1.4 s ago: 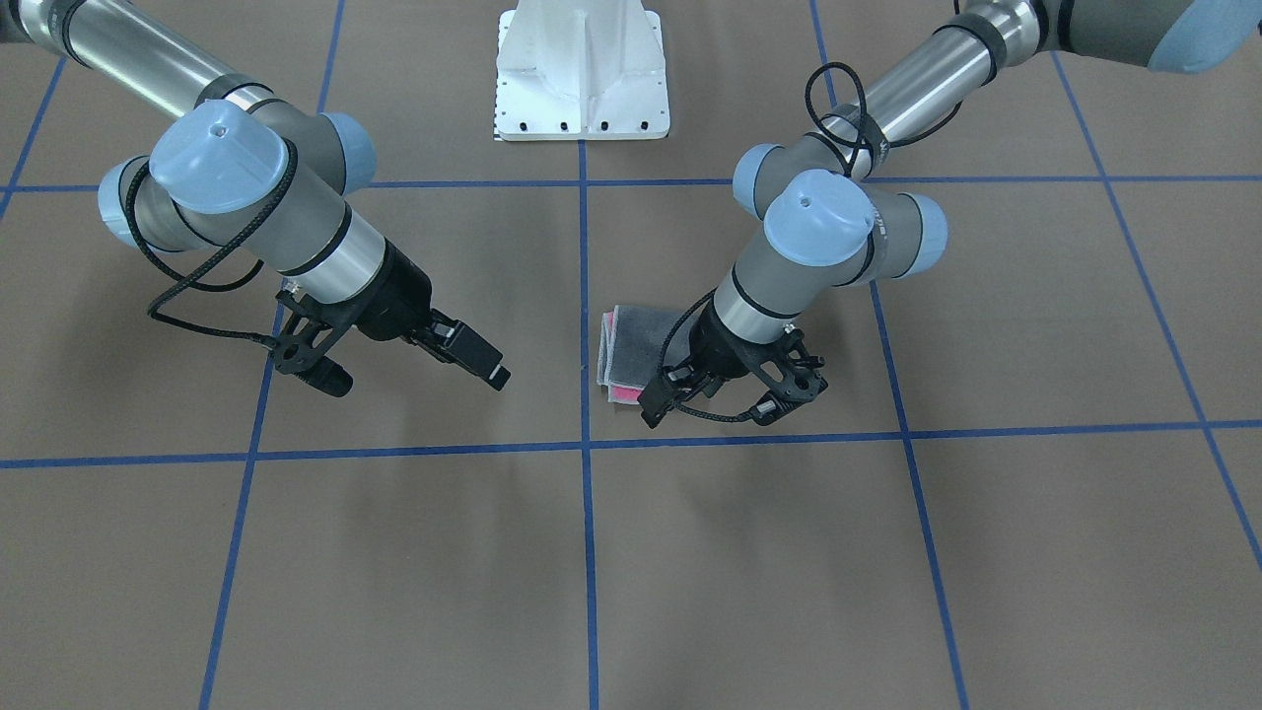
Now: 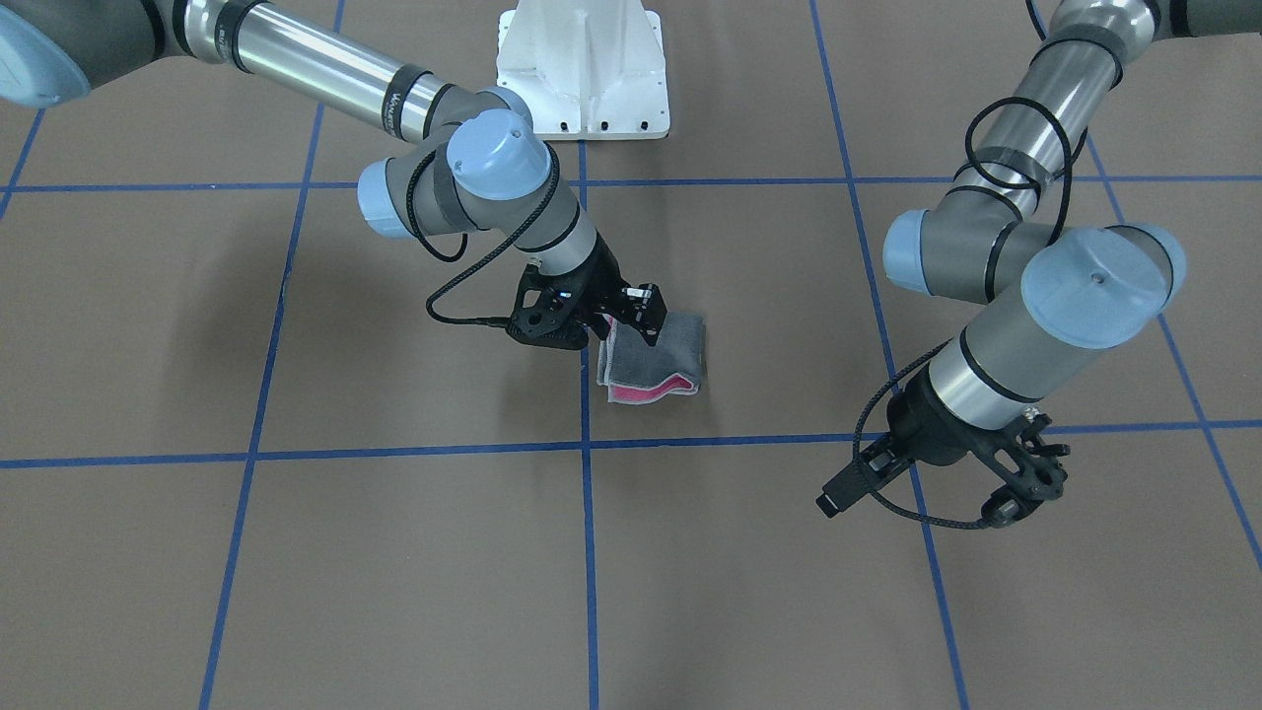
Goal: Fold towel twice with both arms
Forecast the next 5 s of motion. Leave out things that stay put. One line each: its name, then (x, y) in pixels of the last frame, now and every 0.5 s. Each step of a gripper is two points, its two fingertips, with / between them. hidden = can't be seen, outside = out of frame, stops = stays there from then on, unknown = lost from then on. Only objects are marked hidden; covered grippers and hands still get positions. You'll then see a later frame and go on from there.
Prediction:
robot's left gripper: (878, 474)/(827, 509) (896, 482)/(847, 520) (902, 484)/(854, 523) (902, 481)/(854, 519) (905, 481)/(857, 519) (909, 482)/(861, 521) (986, 504)/(931, 533) (1184, 521)/(1115, 533) outside outside outside
robot's right gripper: (660, 341)/(604, 334) (650, 348)/(648, 348) (673, 359)/(673, 359) (689, 379)/(689, 379) (694, 406)/(694, 406) (692, 441)/(692, 441) (596, 528)/(585, 526) (369, 558)/(289, 552) (51, 495)/outside outside outside

